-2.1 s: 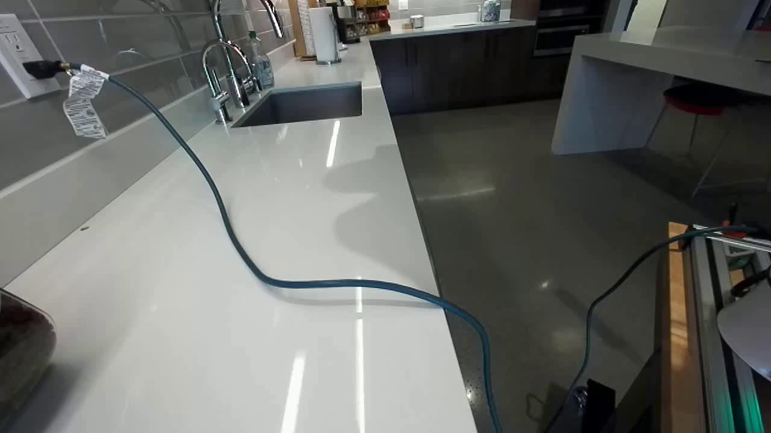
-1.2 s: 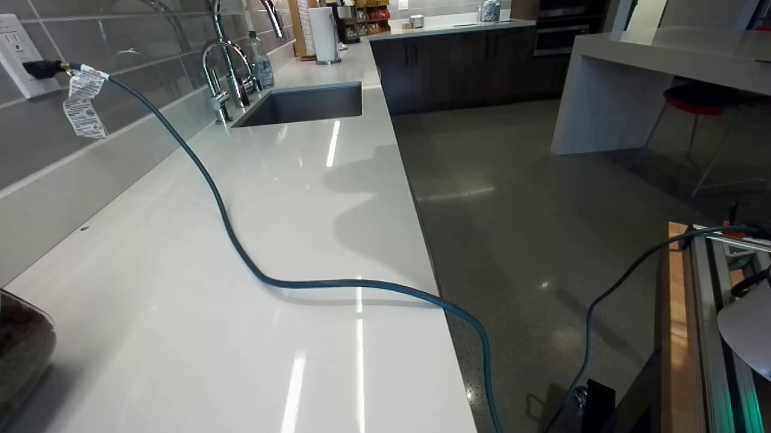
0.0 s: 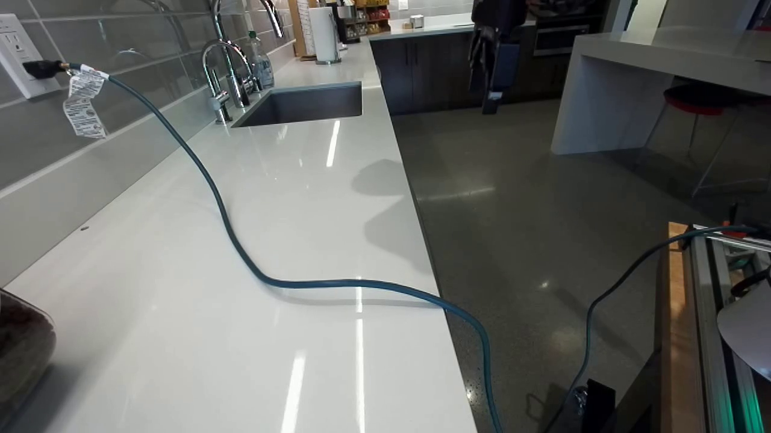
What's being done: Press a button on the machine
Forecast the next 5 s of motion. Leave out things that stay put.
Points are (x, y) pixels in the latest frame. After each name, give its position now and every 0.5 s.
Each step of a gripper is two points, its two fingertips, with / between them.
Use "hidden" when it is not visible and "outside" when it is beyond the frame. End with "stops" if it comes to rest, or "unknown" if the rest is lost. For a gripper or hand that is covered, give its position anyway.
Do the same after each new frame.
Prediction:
gripper: (474, 92)/(488, 112) (459, 140)/(480, 159) (461, 160)/(483, 179) (462, 170)/(480, 188) (453, 184)/(469, 202) (446, 200)/(460, 218) (442, 216)/(447, 224) (441, 227)/(441, 227) (436, 231)/(436, 231) stops

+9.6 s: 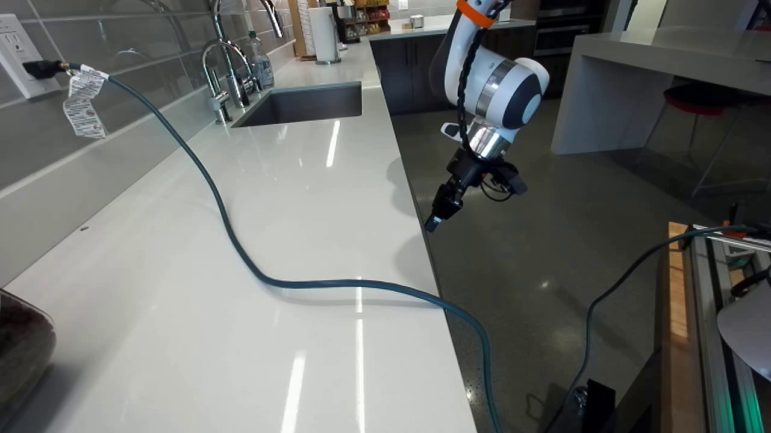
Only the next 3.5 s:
gripper: (428, 230)/(428, 230) (432, 222)/(432, 222) (439, 216)/(441, 218) (445, 208)/(455, 220) (451, 196)/(466, 212) (455, 186)/(469, 202) (452, 172)/(466, 190) (447, 159)/(460, 177)

